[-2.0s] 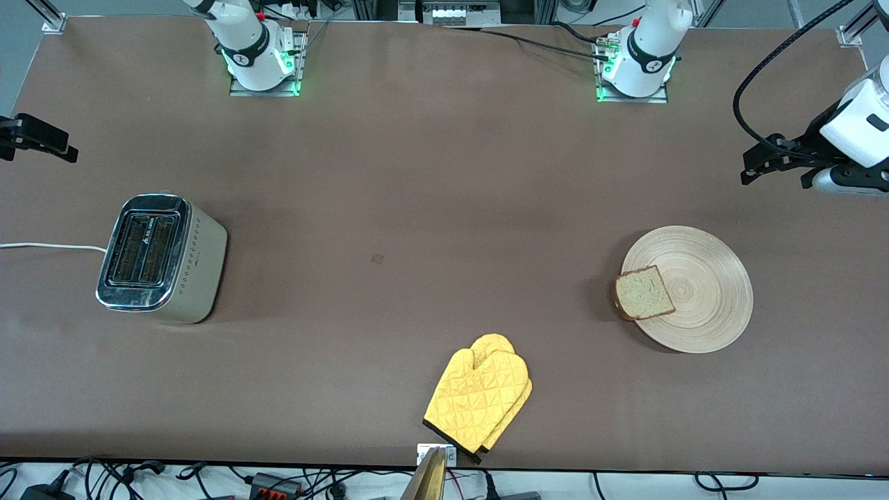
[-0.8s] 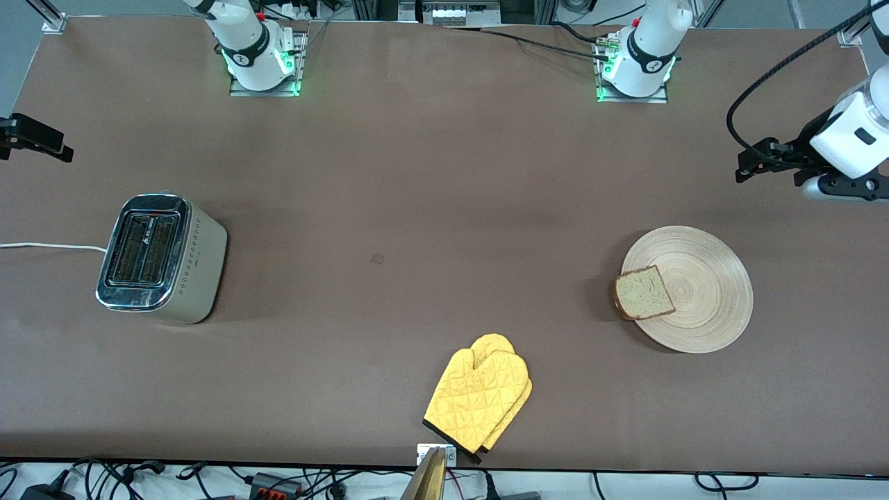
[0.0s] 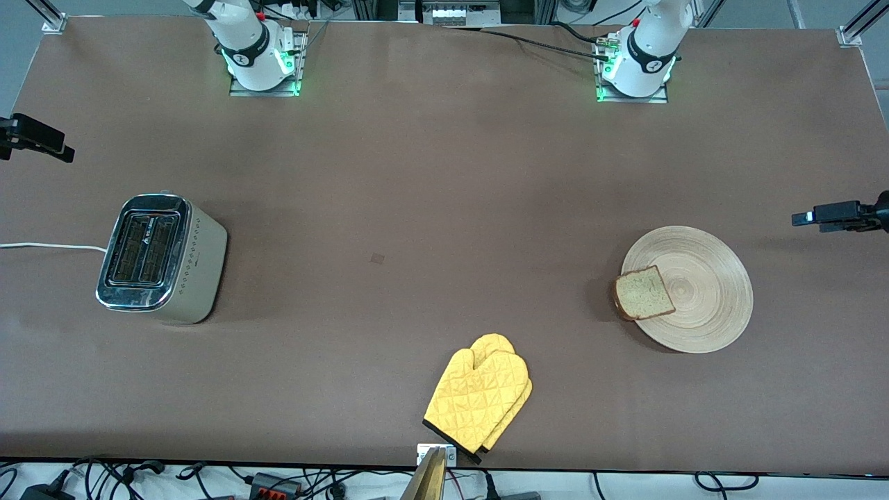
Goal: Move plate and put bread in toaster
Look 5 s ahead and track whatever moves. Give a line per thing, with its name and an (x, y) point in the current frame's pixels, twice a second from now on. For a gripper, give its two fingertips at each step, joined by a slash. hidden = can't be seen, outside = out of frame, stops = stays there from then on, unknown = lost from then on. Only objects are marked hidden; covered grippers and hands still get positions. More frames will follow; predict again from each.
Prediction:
round wooden plate: (686, 289) (686, 289) (686, 289) (681, 283) (675, 277) (615, 271) (537, 266) (459, 261) (424, 260) (412, 260) (413, 260)
slice of bread: (645, 293) (645, 293) (645, 293) (637, 285) (629, 276) (569, 266) (493, 256) (418, 246) (382, 250) (371, 252) (372, 253)
robot's left gripper: (793, 220)/(819, 226) (774, 250)/(784, 258) (743, 268)/(744, 273) (724, 273)/(724, 275) (721, 269)/(720, 270) (667, 264)/(666, 265) (575, 255)/(575, 257) (506, 261)/(506, 263) (458, 254)/(459, 255) (461, 257)/(466, 261) (514, 265)/(524, 283)
robot's right gripper: (15, 154)/(72, 157) (17, 157)/(74, 159) (17, 157)/(73, 159) (14, 156)/(71, 159) (13, 156)/(70, 159) (22, 161)/(77, 164) (35, 168)/(88, 170) (86, 189)/(131, 188) (131, 207)/(172, 208) (166, 207)/(203, 208) (214, 208)/(249, 211)

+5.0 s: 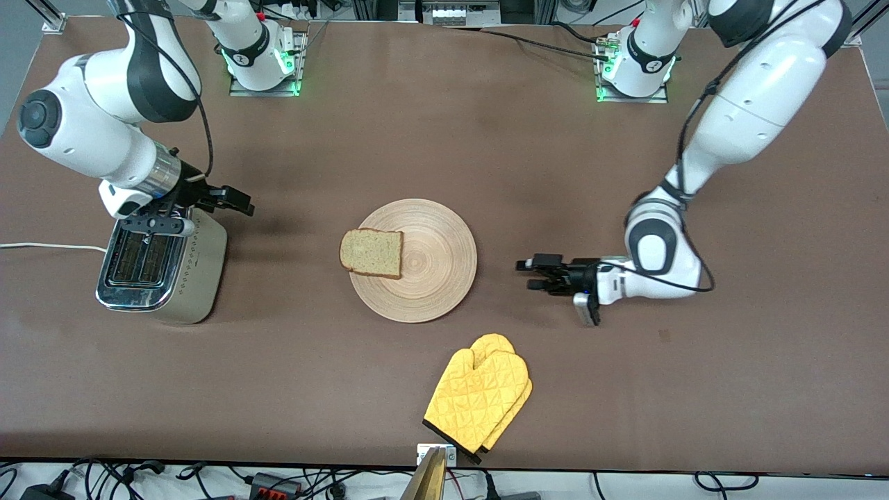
robot's left gripper: (513, 266)/(524, 283) (590, 248)/(597, 276) (666, 239)/(679, 271) (666, 231)/(705, 257) (730, 254)/(783, 266) (773, 244)/(830, 249) (766, 209)/(827, 213) (762, 219)/(820, 219) (748, 188)/(805, 188) (745, 187)/(802, 187) (745, 199)/(803, 199)
robot's right gripper: (213, 208)/(249, 211) (250, 219)/(279, 220) (290, 227)/(316, 228) (303, 239)/(326, 236) (324, 248)/(349, 244) (330, 252)/(354, 248) (338, 254)/(356, 252) (346, 254)/(358, 253) stops

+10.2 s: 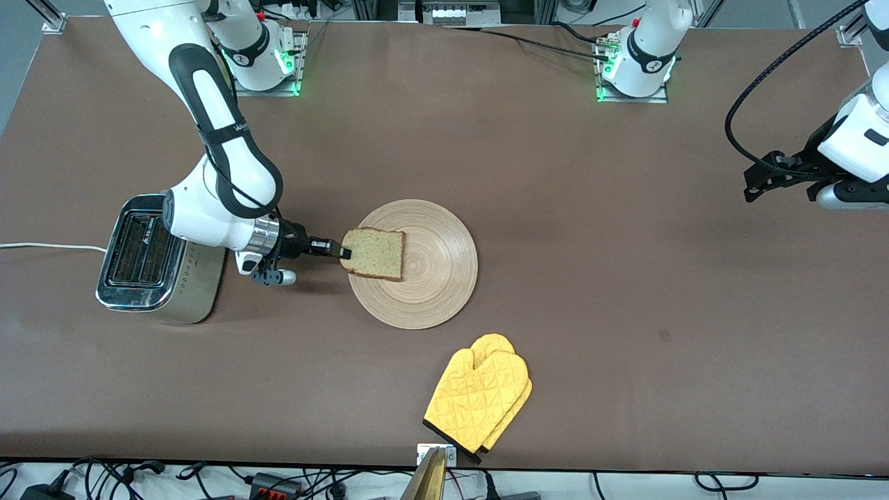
slice of bread: (374, 254) (364, 254) (353, 253) (302, 242) (226, 228) (141, 215) (117, 220) (128, 239) (139, 256) stops
robot's right gripper: (347, 253)/(349, 253) (338, 252)/(341, 252) (331, 255)/(333, 255) (280, 249)/(283, 249) (192, 234)/(196, 233) (110, 218)/(115, 218) (86, 222)/(91, 221) (98, 252)/(104, 252) (125, 263)/(130, 263) (122, 274)/(127, 274) (121, 272)/(126, 272)

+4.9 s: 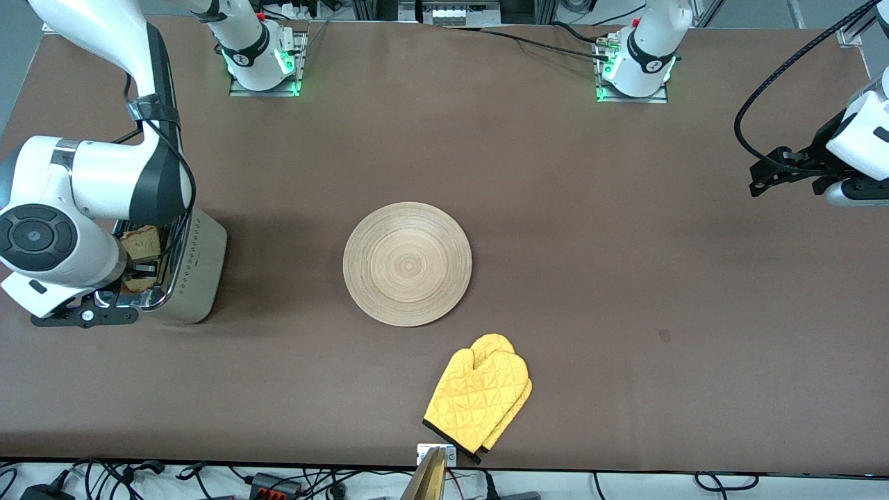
slice of bread: (140, 258) (142, 255) (144, 252) (145, 249) (149, 247) stops
robot's right gripper: (122, 272)/(127, 273) (123, 261)/(127, 262) (124, 255)/(129, 255) (130, 248)/(135, 249) (133, 247)/(140, 247) (116, 238)/(157, 243) (90, 214)/(142, 218) (70, 203)/(123, 205) (57, 193)/(112, 194) (44, 188)/(95, 187) (44, 171)/(97, 173)

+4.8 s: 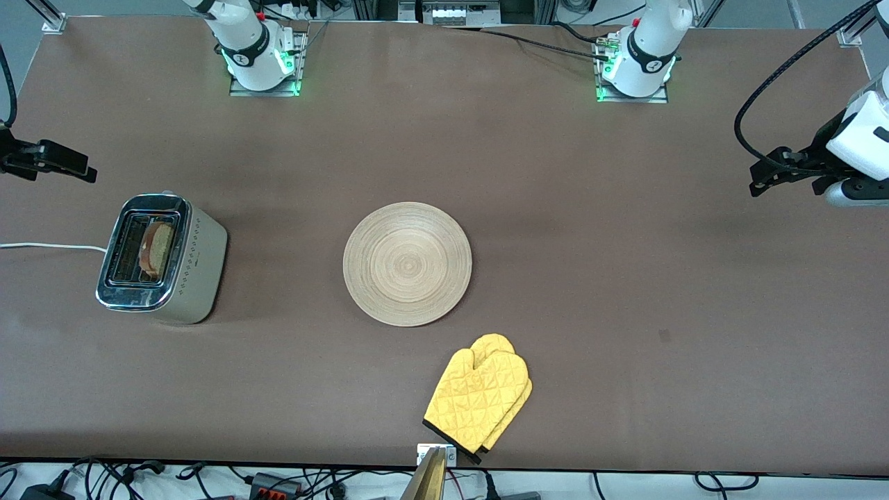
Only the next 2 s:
robot's right gripper: (40, 175)/(94, 177) (52, 174)/(104, 175) (47, 169)/(101, 170) (28, 163)/(85, 166) (27, 163)/(84, 166)

